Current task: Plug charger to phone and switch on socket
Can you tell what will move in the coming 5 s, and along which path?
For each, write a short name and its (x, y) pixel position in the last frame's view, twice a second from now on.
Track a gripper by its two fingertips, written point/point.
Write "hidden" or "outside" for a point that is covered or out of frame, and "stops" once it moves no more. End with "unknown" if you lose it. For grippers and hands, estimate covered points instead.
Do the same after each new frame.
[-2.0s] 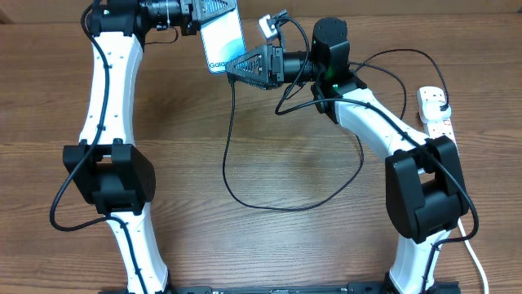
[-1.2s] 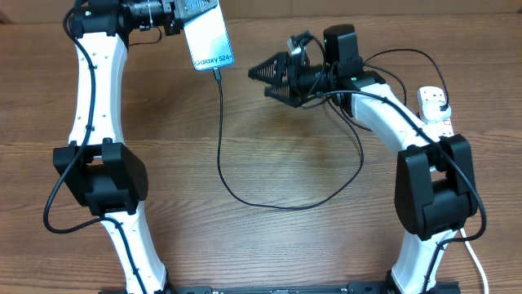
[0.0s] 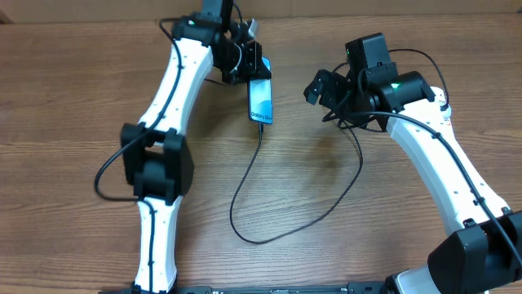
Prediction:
Galaxy smartphone with blue screen: (260, 91) (266, 100) (272, 110) (275, 114) (275, 114) (275, 114) (275, 116) stops
robot's left gripper: (268, 76)/(268, 75) (275, 98)/(275, 98) (279, 101)/(279, 101) (280, 102)/(280, 102) (278, 103)/(281, 102) (277, 104)/(282, 101) (276, 105)/(282, 102) (275, 105)/(285, 101) (268, 107)/(294, 95) (256, 112)/(287, 101) (238, 111)/(271, 102)

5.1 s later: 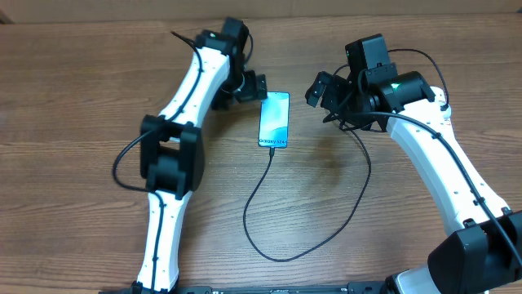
robot's left gripper: (229, 107)/(263, 100) (179, 58)/(225, 55) stops
robot's right gripper: (309, 98)/(344, 114) (309, 98)/(344, 114) (308, 101)/(343, 114) (402, 93)/(432, 118) (459, 110)/(482, 138) (445, 107)/(469, 128) (448, 101)/(473, 121) (436, 101)/(461, 119) (426, 99)/(451, 115) (425, 106)/(452, 123) (426, 103)/(453, 120)

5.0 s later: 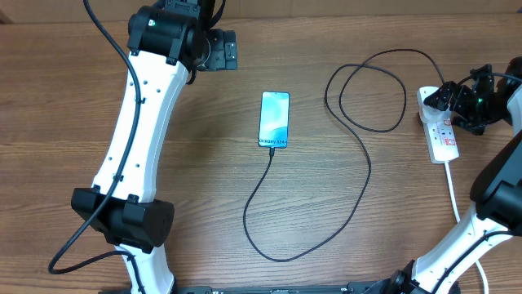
robot's right gripper: (426, 103)/(453, 120) (421, 104)/(447, 120) (420, 105)/(447, 121) (418, 105)/(444, 120) (418, 104)/(444, 121) (425, 108)/(451, 128) (439, 99)/(469, 120) (457, 91)/(493, 114) stops

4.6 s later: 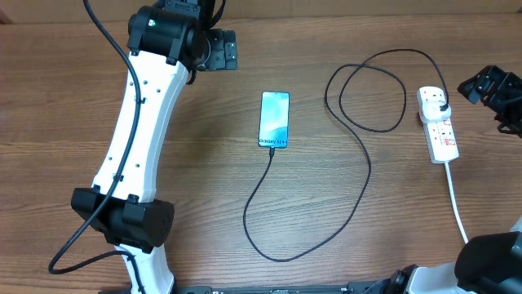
robot's left gripper: (179, 59)/(225, 56) (179, 59)/(225, 56) (180, 50)/(226, 46) (174, 61)/(221, 57) (158, 95)/(204, 93) (139, 127)/(185, 124) (127, 157)/(171, 151) (122, 176)/(164, 166) (122, 176)/(167, 171) stops

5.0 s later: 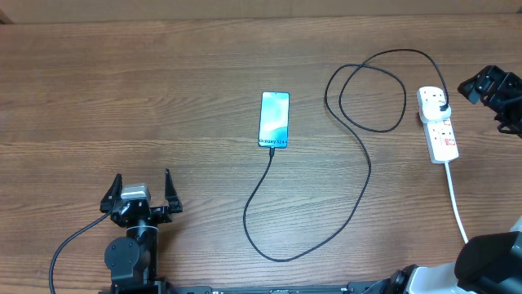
robot's right gripper: (457, 91)/(493, 115) (457, 91)/(493, 115) (459, 87)/(495, 110) (436, 62)/(479, 73) (402, 70)/(445, 69) (388, 116)/(432, 109) (375, 156)/(417, 148) (372, 166)/(413, 163) (377, 165)/(417, 165) stops

